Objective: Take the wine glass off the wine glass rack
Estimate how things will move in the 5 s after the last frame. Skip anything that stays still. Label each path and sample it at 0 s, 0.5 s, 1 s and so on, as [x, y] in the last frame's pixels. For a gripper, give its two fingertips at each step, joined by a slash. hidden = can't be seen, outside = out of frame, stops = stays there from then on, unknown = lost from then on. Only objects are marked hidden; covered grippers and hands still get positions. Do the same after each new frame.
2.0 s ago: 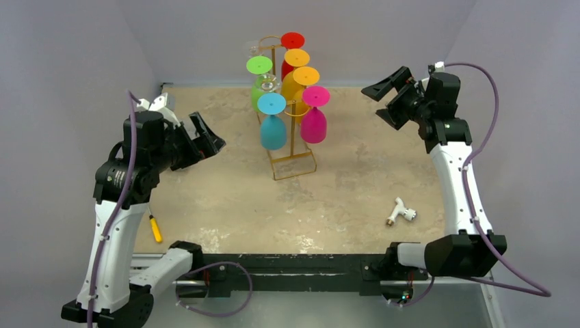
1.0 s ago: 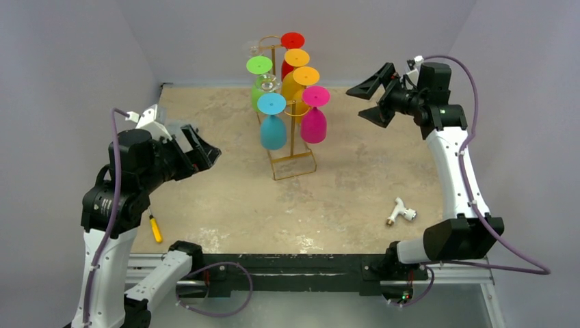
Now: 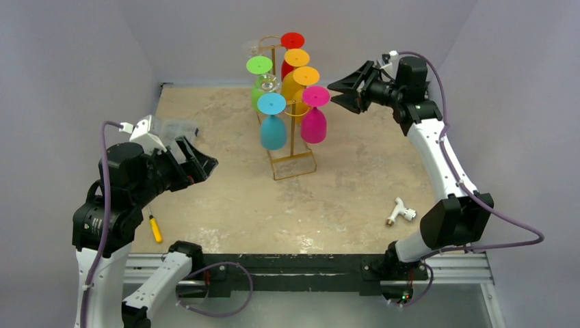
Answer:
robot's left gripper: [190, 168]/[216, 160] [186, 166]/[213, 159] [184, 167]/[211, 159] [183, 167]/[210, 160] [182, 170]/[208, 163] [178, 172]/[204, 165] [177, 174]/[204, 166] [177, 174]/[204, 166] [175, 169]/[203, 163] stops
robot's right gripper: [328, 87]/[331, 98] [324, 93]/[326, 99] [324, 92]/[325, 96] [321, 95]/[322, 98] [321, 97]/[321, 98] [321, 96]/[321, 97] [323, 92]/[324, 93] [323, 92]/[323, 93] [323, 98]/[323, 99] [326, 97]/[326, 98] [326, 90]/[326, 91]

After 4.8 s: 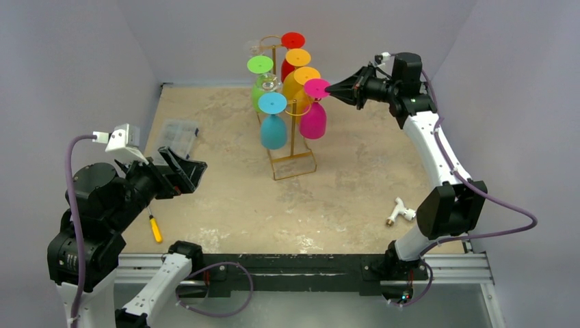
pink wine glass: [314, 111] [322, 112] [329, 111] [343, 95] [355, 68] [356, 37] [336, 11] [305, 7] [301, 39] [304, 38] [297, 30]
robot's left gripper: [176, 166]/[205, 163] [175, 166]/[205, 163] [173, 165]/[203, 162] [191, 156]/[217, 155] [203, 128]/[227, 130] [212, 119]/[233, 121] [233, 92]/[244, 93] [235, 64]/[237, 67] [235, 57]/[236, 62] [239, 59]/[239, 62] [248, 45]/[242, 44]
robot's right gripper: [326, 90]/[326, 91] [330, 92]/[330, 94] [337, 92]/[337, 93] [357, 74]/[357, 75] [371, 51]/[371, 52] [378, 27]/[378, 28] outside outside [339, 21]/[338, 22] [353, 24]/[351, 25] [347, 13]/[345, 14]

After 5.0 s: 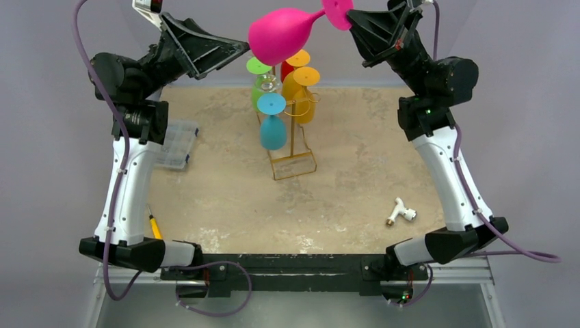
pink wine glass: [296, 29] [285, 29] [272, 25] [267, 31] [261, 36] [256, 38] [223, 69] [204, 111] [196, 148] [193, 176] [199, 184]
robot's left gripper: [248, 44]/[241, 44] [247, 38]/[235, 39] [244, 39]/[229, 43] [239, 39]/[233, 40] [234, 44]/[234, 44] [231, 44]/[230, 44] [213, 68]/[214, 67] [203, 112]/[204, 112] [197, 142]/[197, 142] [201, 171]/[202, 171] [206, 171]/[207, 171]
robot's right gripper: [345, 13]/[343, 14] [332, 11]/[331, 13] [325, 7]/[324, 9] [321, 16]/[319, 18] [317, 22]/[315, 24] [322, 29]/[298, 56] [305, 61]/[303, 82] [303, 82]/[311, 99] [302, 88]/[313, 105] [300, 99]/[315, 115] [300, 103]/[315, 119]

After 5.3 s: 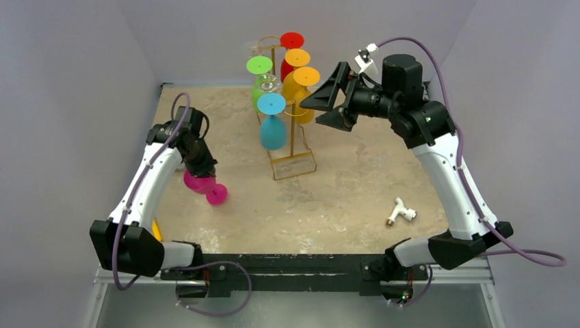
robot's left gripper: [213, 176]/[214, 176] [216, 179]/[216, 179] [216, 180]/[220, 178] [208, 170]/[225, 161] [191, 162]/[219, 147] [186, 147]/[214, 134] [192, 132]/[217, 121] [189, 134]/[213, 125] [184, 138]/[209, 130] [182, 143]/[207, 134] [181, 145]/[206, 137]
robot's right gripper: [302, 103]/[316, 119] [300, 104]/[315, 119] [300, 105]/[315, 120] [300, 106]/[315, 121] [299, 106]/[314, 122] [302, 112]/[317, 127] [301, 104]/[316, 120] [306, 70]/[318, 89] [327, 48]/[334, 69] [326, 49]/[331, 66] [328, 55]/[332, 69]

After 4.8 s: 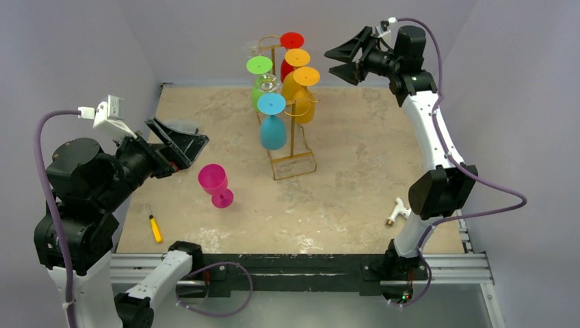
robot's right gripper: [326, 55]/[330, 70] [329, 59]/[333, 72] [328, 67]/[332, 79] [322, 68]/[325, 78] [316, 70]/[318, 78] [314, 71]/[315, 76] [313, 72]/[314, 73] [312, 71]/[312, 72] [314, 70]/[315, 71] [320, 71]/[320, 72] [320, 71]/[320, 72]

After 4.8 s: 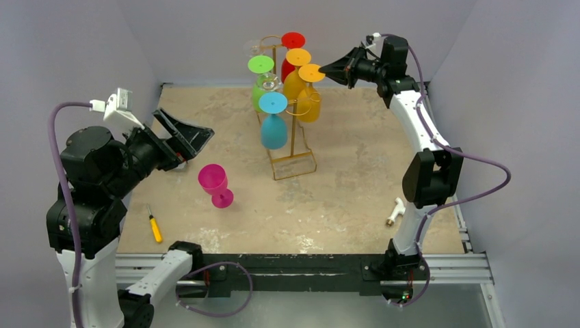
orange wine glass: [310, 94] [311, 93] [314, 94] [329, 92] [351, 92] [356, 84] [352, 73] [347, 49] [346, 24] [313, 25] [293, 30]
robot's left gripper: [189, 140]/[212, 130] [187, 141]/[211, 131] [187, 142]/[210, 132] [186, 146]/[210, 136] [189, 146]/[212, 137] [194, 143]/[215, 136] [197, 135]/[217, 129] [208, 125]/[224, 118] [234, 88]/[238, 79] [246, 61]/[243, 56] [255, 47]/[248, 41]
robot's right gripper: [320, 71]/[320, 72] [321, 70]/[321, 71] [324, 68]/[324, 69] [335, 69]/[336, 70] [365, 68]/[366, 69] [371, 60]/[371, 61] [372, 49]/[372, 50] [380, 25]/[379, 26] [388, 3]/[386, 4] [354, 5]/[352, 6] [339, 1]/[337, 2]

